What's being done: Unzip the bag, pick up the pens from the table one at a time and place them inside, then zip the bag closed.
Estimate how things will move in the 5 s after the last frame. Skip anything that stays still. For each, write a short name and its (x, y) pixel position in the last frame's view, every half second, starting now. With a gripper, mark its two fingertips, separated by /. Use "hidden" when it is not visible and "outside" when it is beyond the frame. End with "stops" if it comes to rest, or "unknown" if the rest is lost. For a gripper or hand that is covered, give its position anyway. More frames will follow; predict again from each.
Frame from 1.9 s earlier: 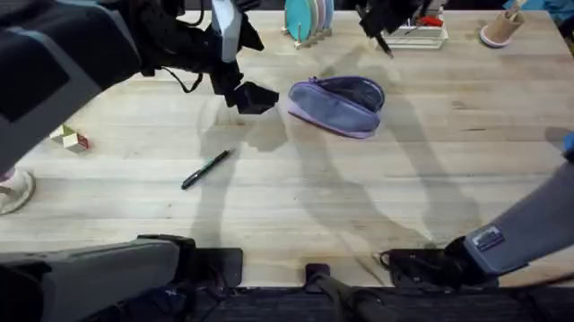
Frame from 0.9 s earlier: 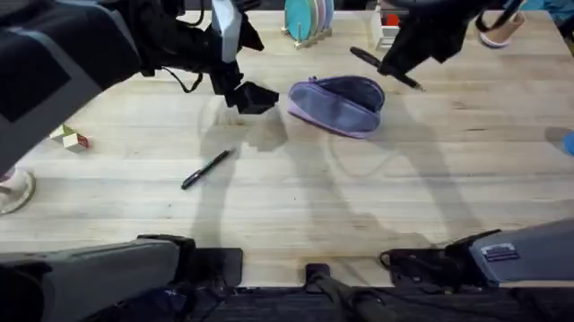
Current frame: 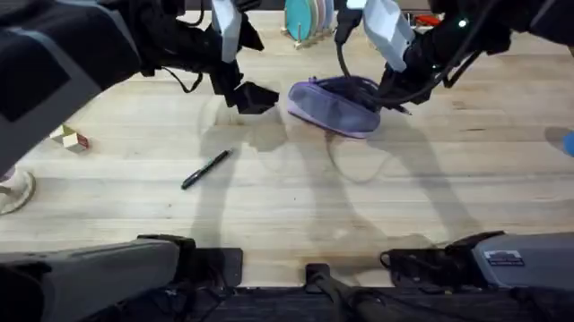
robot's left gripper: (267, 50)/(281, 92) (267, 50)/(281, 92) (267, 50)/(281, 92) (267, 50)/(281, 92) (257, 70)/(271, 108) (228, 61)/(247, 103) (212, 101)/(231, 138) (200, 130)/(224, 163) (202, 122)/(226, 156) (207, 137)/(229, 168) (212, 148)/(232, 175)
robot's right gripper: (378, 96)/(378, 96) (345, 99)/(345, 99) (341, 127)/(346, 91) (340, 129)/(353, 95) (344, 110)/(364, 72) (356, 99)/(386, 59) (356, 105)/(390, 71) (358, 103)/(393, 69) stops

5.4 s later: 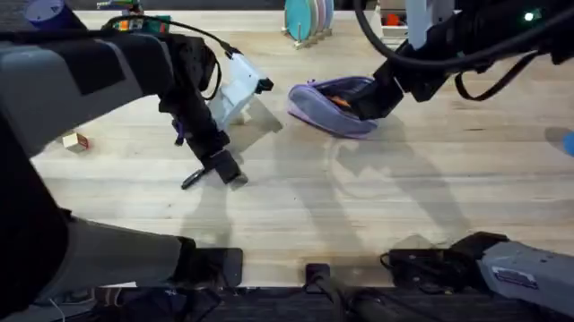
black pen with green label: (207, 169) (207, 169) (207, 168) (208, 165) (219, 142) (249, 99) (290, 86) (333, 79) (363, 77) (342, 93) (345, 108)
robot's left gripper: (212, 148)/(232, 174) (216, 150)/(229, 172) (224, 161)/(224, 161) (224, 161)/(224, 161) (236, 137)/(236, 137) (257, 96)/(257, 96) (339, 57)/(339, 57) (370, 50)/(370, 50) (383, 76)/(383, 76) (359, 89)/(359, 89) (338, 90)/(339, 103)
robot's right gripper: (356, 99)/(391, 64) (367, 92)/(404, 60) (368, 95)/(405, 64) (374, 88)/(415, 55) (390, 84)/(437, 47) (401, 88)/(451, 47) (419, 84)/(476, 39) (424, 91)/(481, 45) (424, 91)/(481, 45) (424, 91)/(482, 45) (428, 89)/(488, 43)

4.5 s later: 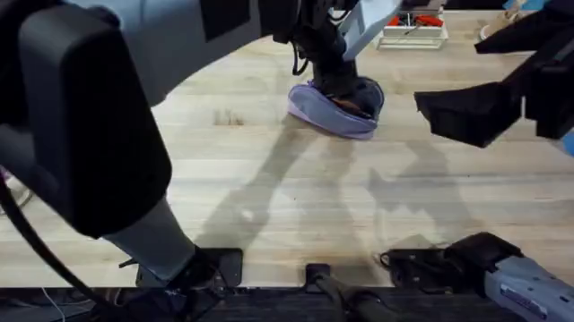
black pen with green label: (342, 93) (345, 108) (343, 115) (344, 112) stops
robot's left gripper: (359, 89)/(359, 89) (338, 90)/(339, 103) (336, 78)/(338, 115) (338, 74)/(342, 111) (299, 30)/(311, 70) (267, 36)/(277, 72) (245, 32)/(249, 75) (245, 30)/(247, 76) (243, 36)/(244, 81) stops
robot's right gripper: (424, 91)/(482, 45) (428, 89)/(488, 43) (430, 87)/(492, 42) (430, 87)/(492, 42) (406, 87)/(458, 46) (376, 71)/(423, 43) (374, 59)/(423, 54) (374, 57)/(422, 61) (344, 45)/(391, 45) (309, 53)/(353, 48) (300, 54)/(341, 50)

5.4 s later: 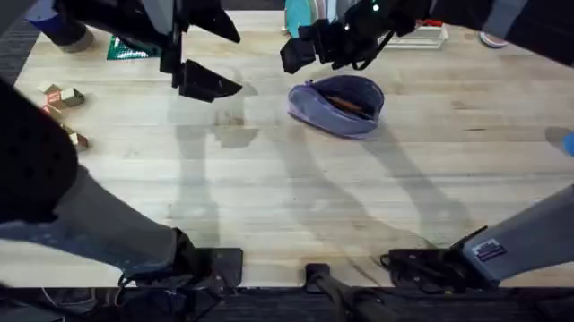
robot's left gripper: (243, 41)/(244, 83) (250, 53)/(251, 88) (251, 54)/(252, 88) (251, 54)/(252, 88) (251, 54)/(252, 88) (251, 54)/(252, 88) (251, 54)/(252, 88) (251, 54)/(252, 88) (251, 53)/(252, 88) (262, 49)/(262, 85) (287, 59)/(286, 91)
robot's right gripper: (297, 69)/(335, 64) (295, 65)/(334, 61) (295, 76)/(333, 74) (296, 86)/(332, 84) (302, 85)/(321, 84) (304, 84)/(312, 83) (305, 79)/(309, 79) (307, 71)/(307, 71) (310, 66)/(310, 66) (309, 69)/(309, 69) (304, 73)/(304, 73)

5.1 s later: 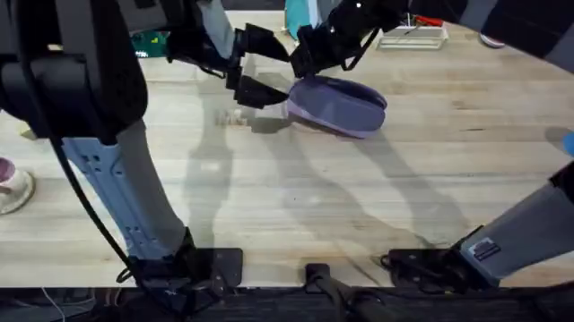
robot's left gripper: (293, 59)/(291, 92) (310, 62)/(307, 94) (308, 69)/(305, 97) (310, 83)/(310, 84) (310, 83)/(310, 83) (312, 82)/(312, 82) (316, 79)/(316, 79) (321, 81)/(321, 81) (323, 80)/(323, 80) (322, 80)/(322, 80) (317, 85)/(317, 85)
robot's right gripper: (304, 73)/(304, 73) (304, 73)/(304, 73) (304, 72)/(304, 72) (304, 71)/(304, 71) (306, 70)/(306, 70) (313, 67)/(313, 67) (321, 65)/(321, 65) (332, 70)/(332, 70) (345, 68)/(345, 68) (367, 71)/(367, 71) (401, 93)/(401, 93)

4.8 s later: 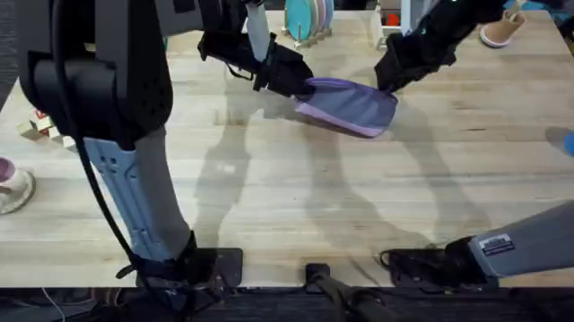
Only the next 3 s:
robot's left gripper: (318, 84)/(318, 84) (317, 85)/(317, 85) (316, 87)/(316, 87) (315, 88)/(315, 88) (310, 87)/(310, 87) (310, 70)/(307, 100) (301, 75)/(299, 99)
robot's right gripper: (391, 87)/(391, 87) (408, 102)/(409, 102) (402, 122)/(402, 122) (403, 115)/(403, 115) (381, 64)/(419, 72) (369, 67)/(406, 71) (380, 67)/(423, 59)

